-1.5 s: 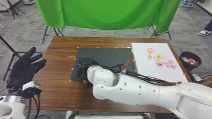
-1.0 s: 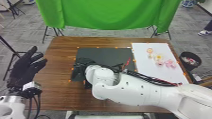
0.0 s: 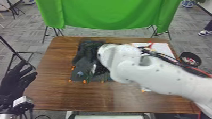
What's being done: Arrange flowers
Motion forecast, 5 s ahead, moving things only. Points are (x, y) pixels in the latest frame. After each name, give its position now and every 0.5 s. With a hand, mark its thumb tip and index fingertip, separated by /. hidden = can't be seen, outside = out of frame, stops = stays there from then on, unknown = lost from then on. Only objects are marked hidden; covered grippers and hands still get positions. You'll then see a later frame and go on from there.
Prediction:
small pink flower: hidden hidden hidden (160, 62) hidden hidden (150, 55) (114, 45) (98, 54) (94, 61) (90, 63)
left robot hand: (34, 78)/(36, 73) (38, 77)/(40, 73) (41, 77)/(43, 72) (44, 76)/(45, 72) (44, 76)/(46, 72) (44, 76)/(46, 72) (39, 77)/(41, 73) (37, 77)/(38, 73) (40, 73)/(41, 69) (43, 68)/(45, 64) (44, 68)/(46, 63)
right robot hand: (73, 63)/(80, 55) (105, 62)/(112, 56) (136, 61)/(143, 57) (156, 62)/(162, 59) (158, 65)/(161, 61) (157, 66)/(159, 60) (148, 55)/(151, 52) (113, 47)/(115, 44) (97, 55)/(98, 52) (93, 63)/(95, 59) (89, 65)/(91, 61)

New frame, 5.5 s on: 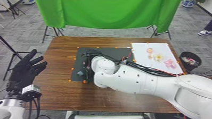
left robot hand: (45, 67)/(46, 63) (45, 67)/(47, 63) (47, 67)/(48, 63) (45, 68)/(46, 63) (46, 68)/(47, 64) (42, 73)/(43, 69) (40, 78)/(42, 73) (45, 76)/(47, 72) (47, 76)/(48, 72) stops
right robot hand: (85, 67)/(87, 63) (86, 67)/(88, 64) (86, 67)/(88, 64) (86, 68)/(88, 65) (82, 66)/(87, 64) (78, 64)/(85, 59) (94, 56)/(103, 52) (131, 51)/(141, 50) (150, 56)/(158, 55) (155, 60)/(163, 58) (160, 65)/(168, 61)

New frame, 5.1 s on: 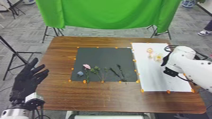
left robot hand: (47, 75)/(48, 71) (47, 75)/(48, 71) (47, 76)/(48, 72) (47, 75)/(48, 71) (46, 73)/(48, 69) (47, 72)/(48, 67) (49, 69)/(50, 65) (49, 70)/(51, 66) (49, 70)/(51, 66) (49, 71)/(51, 67) (50, 72)/(51, 68)
right robot hand: (161, 65)/(169, 61) (161, 64)/(167, 60) (161, 62)/(166, 59) (140, 63)/(144, 60) (113, 64)/(117, 61) (92, 66)/(95, 63) (93, 69)/(96, 66) (93, 69)/(96, 66) (93, 70)/(96, 67) (92, 70)/(96, 67) (89, 69)/(96, 66)

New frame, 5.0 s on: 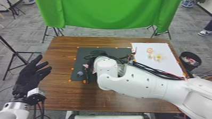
left robot hand: (50, 72)/(51, 68) (45, 75)/(47, 71) (46, 75)/(48, 71) (48, 73)/(49, 69) (48, 73)/(49, 69) (49, 73)/(50, 68) (49, 73)/(50, 68) (50, 72)/(51, 68) (50, 72)/(52, 68) stops
right robot hand: (89, 69)/(96, 66) (88, 58)/(97, 57) (120, 41)/(130, 41) (141, 46)/(149, 45) (145, 54)/(152, 52) (144, 56)/(151, 53) (146, 58)/(151, 54) (147, 60)/(151, 55) (147, 60)/(151, 56) (146, 60)/(150, 56) (145, 60)/(150, 56)

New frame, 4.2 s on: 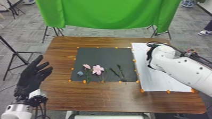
right robot hand: (147, 60)/(151, 56) (146, 60)/(150, 56) (145, 60)/(149, 56) (144, 60)/(149, 56) (143, 57)/(147, 54) (129, 52)/(134, 51) (108, 61)/(113, 60) (102, 68)/(106, 66) stops

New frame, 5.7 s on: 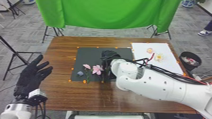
white flower with yellow centre: (159, 58) (159, 58) hidden hidden (159, 58) hidden hidden hidden (131, 48) (116, 64) (115, 66)
right robot hand: (102, 68)/(106, 66) (100, 66)/(106, 65) (114, 54)/(123, 54) (142, 49)/(150, 48) (153, 55)/(161, 53) (155, 61)/(161, 57) (150, 57)/(156, 53) (145, 50)/(150, 48) (128, 48)/(132, 46) (114, 66)/(118, 63) (114, 67)/(117, 64)

